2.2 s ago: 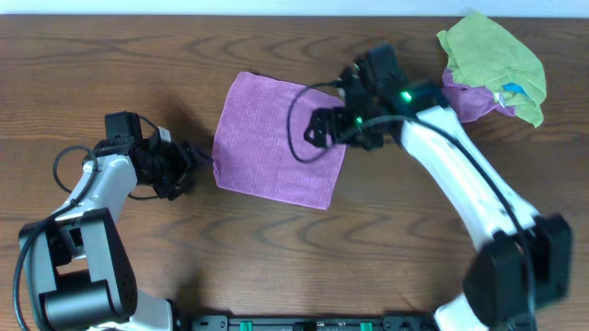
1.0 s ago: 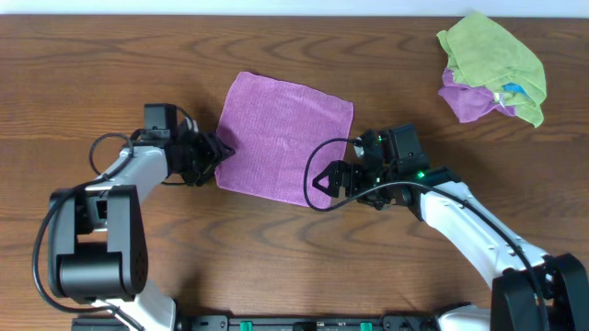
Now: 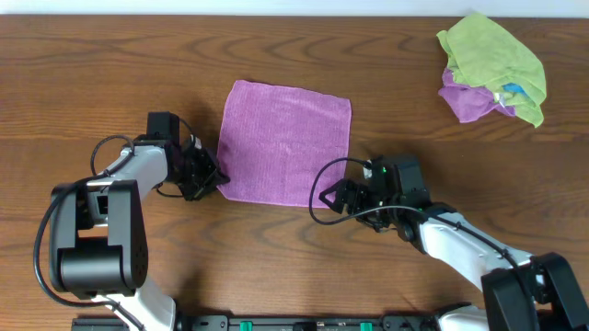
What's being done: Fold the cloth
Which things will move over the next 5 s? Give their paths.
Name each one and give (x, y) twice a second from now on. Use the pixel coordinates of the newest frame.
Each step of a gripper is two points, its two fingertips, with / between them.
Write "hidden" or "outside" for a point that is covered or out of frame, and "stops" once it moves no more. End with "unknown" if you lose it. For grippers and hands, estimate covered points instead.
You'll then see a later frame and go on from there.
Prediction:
purple cloth: (284, 144) (284, 145) (283, 146) (284, 150) (289, 165) (295, 170) (299, 156) (301, 147) (304, 144) stops
robot's left gripper: (228, 181)/(229, 180) (229, 182)/(229, 181) (229, 183)/(230, 182) (230, 185)/(231, 185) (230, 206)/(231, 206) (231, 213)/(231, 213) (233, 161)/(234, 161) (233, 135)/(233, 135) (233, 128)/(233, 128) stops
robot's right gripper: (321, 196)/(345, 208) (321, 187)/(343, 199) (317, 184)/(334, 193) (326, 196)/(326, 196) (342, 209)/(342, 209) (347, 210)/(347, 210) (355, 182)/(355, 182) (357, 148)/(357, 148) (352, 138)/(352, 138) (360, 134)/(360, 134) (341, 125)/(375, 135)

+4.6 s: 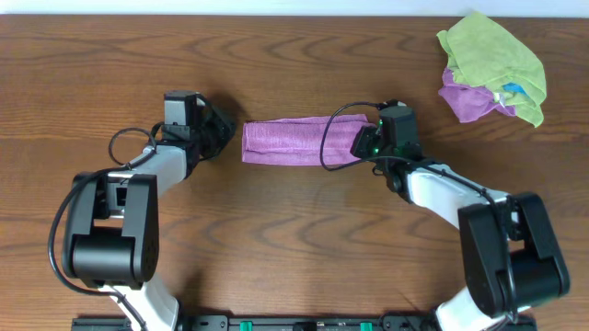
purple cloth: (307, 141) (307, 141) (307, 141) (307, 141) (307, 140) (307, 138) (303, 137) (295, 136) (287, 135) (275, 137) (269, 137)
robot's left gripper: (235, 125)/(235, 124) (231, 124)/(232, 123) (229, 119)/(232, 114) (251, 127)/(257, 122) (250, 139)/(256, 134) (251, 139)/(256, 133) (251, 139)/(255, 135) (252, 139)/(253, 139) (252, 138)/(252, 138) (245, 140)/(246, 140) (224, 128)/(225, 128)
robot's right gripper: (360, 134)/(360, 134) (341, 127)/(375, 137) (350, 126)/(387, 139) (361, 135)/(390, 161) (355, 137)/(379, 165) (354, 132)/(368, 151) (355, 138)/(355, 138) (339, 129)/(339, 129) (312, 119)/(312, 119) (277, 125)/(277, 125) (264, 133)/(264, 133)

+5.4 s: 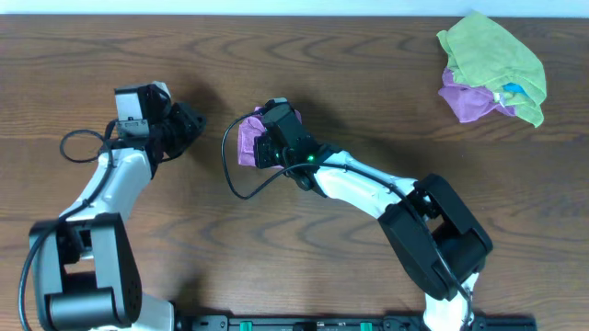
purple cloth: (270, 138) (270, 138) (270, 138) (270, 138) (270, 138) (270, 138) (272, 138) (283, 131) (286, 128) (278, 112) (228, 67)
robot's left gripper: (202, 119)/(202, 119) (193, 122)/(194, 121) (180, 125)/(187, 117) (179, 135)/(191, 116) (198, 154)/(213, 131) (226, 160)/(240, 135) (238, 162)/(252, 136) (248, 155)/(261, 133) (260, 146)/(262, 143) (256, 120)/(256, 120) (210, 57)/(210, 57)
robot's right gripper: (258, 140)/(258, 140) (233, 144)/(263, 137) (230, 154)/(267, 146) (286, 129)/(330, 127) (347, 170)/(392, 168) (366, 209)/(406, 210) stops

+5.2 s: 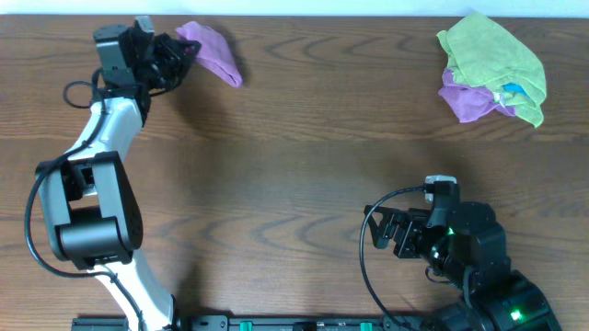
purple cloth: (211, 52) (189, 46) (177, 50) (178, 55) (175, 60) stops
robot's left gripper: (193, 48)/(193, 48) (184, 38)/(184, 37) (154, 57)/(154, 55) (151, 71)/(158, 42) (144, 89)/(154, 58) (134, 83)/(151, 53) (137, 93)/(167, 65) (145, 121)/(179, 96) (154, 145)/(191, 130) (154, 183)/(196, 180) (158, 218)/(202, 221)

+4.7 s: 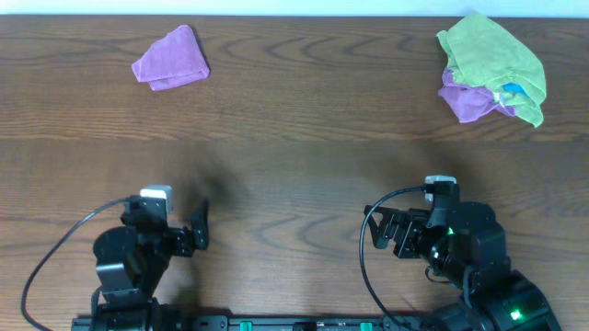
robot's left gripper: (161, 196)/(205, 200) (147, 225)/(193, 226) (146, 241)/(192, 240) (152, 240)/(197, 243) stops
robot's right gripper: (366, 209)/(406, 211) (366, 209)/(406, 211) (366, 209)/(406, 211) (366, 209)/(406, 211) (366, 209)/(406, 211) (374, 211)/(416, 214) (409, 222)/(457, 223) (414, 228)/(462, 228) stops

